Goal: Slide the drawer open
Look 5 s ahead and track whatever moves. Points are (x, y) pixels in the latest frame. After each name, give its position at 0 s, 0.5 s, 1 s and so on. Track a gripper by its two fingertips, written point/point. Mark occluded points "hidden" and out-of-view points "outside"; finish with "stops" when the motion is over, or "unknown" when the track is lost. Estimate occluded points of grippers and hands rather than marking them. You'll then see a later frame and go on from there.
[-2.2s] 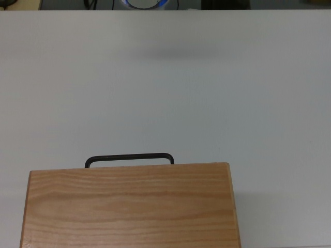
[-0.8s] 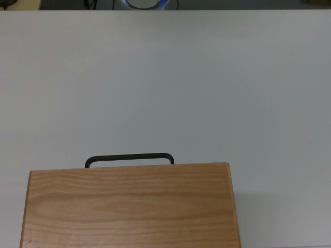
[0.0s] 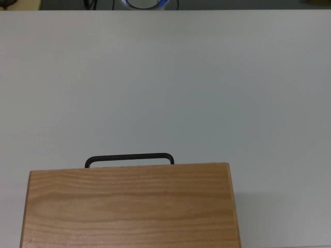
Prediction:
wooden drawer with black handle: (132, 230) (132, 230) (132, 230) (132, 230) (132, 230) (132, 230) (132, 230) (132, 213) (131, 169) (131, 128) (131, 120)
gripper: outside outside (134, 54)/(126, 62) (130, 107)/(120, 120) (131, 144)/(126, 157) (141, 152)/(141, 161) (140, 157)/(140, 159) (140, 146)/(141, 149) (142, 109)/(143, 113) (138, 68)/(139, 73) (133, 58)/(134, 63)

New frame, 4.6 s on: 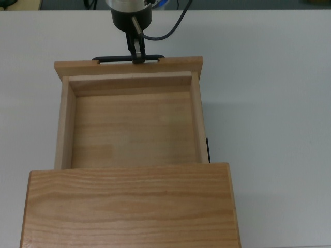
gripper: (138, 61)/(139, 67) (128, 54)/(130, 62) (114, 13)/(133, 33) outside outside outside outside outside outside stops

